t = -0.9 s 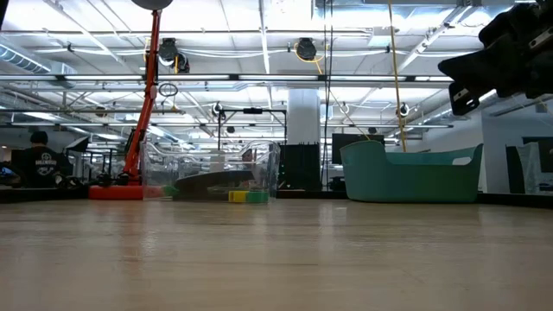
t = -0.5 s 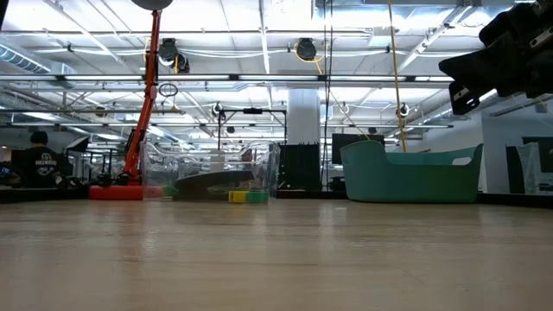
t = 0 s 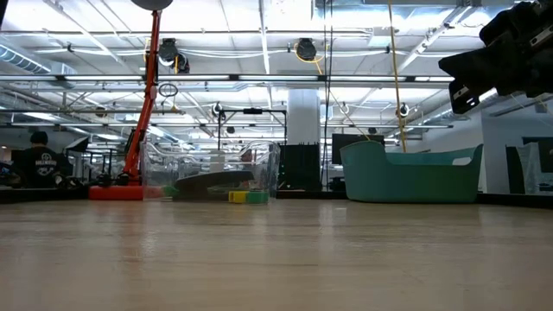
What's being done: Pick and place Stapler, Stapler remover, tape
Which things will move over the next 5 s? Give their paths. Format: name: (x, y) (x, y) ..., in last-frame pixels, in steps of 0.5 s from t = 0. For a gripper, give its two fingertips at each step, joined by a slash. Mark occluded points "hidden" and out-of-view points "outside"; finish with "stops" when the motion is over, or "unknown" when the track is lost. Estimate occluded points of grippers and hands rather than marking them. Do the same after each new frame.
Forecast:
robot's left gripper: outside outside outside outside outside (146, 39)/(146, 39) (127, 29)/(127, 29) (125, 43)/(125, 43) (127, 51)/(127, 50) (127, 65)/(127, 64) (133, 54)/(132, 52)

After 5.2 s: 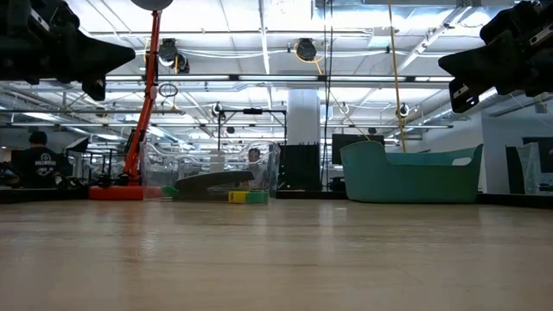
robot's left gripper: (133, 51)/(133, 50) (133, 48)/(132, 46) (134, 72)/(132, 71) (134, 73)/(132, 71) (134, 68)/(133, 67) stops

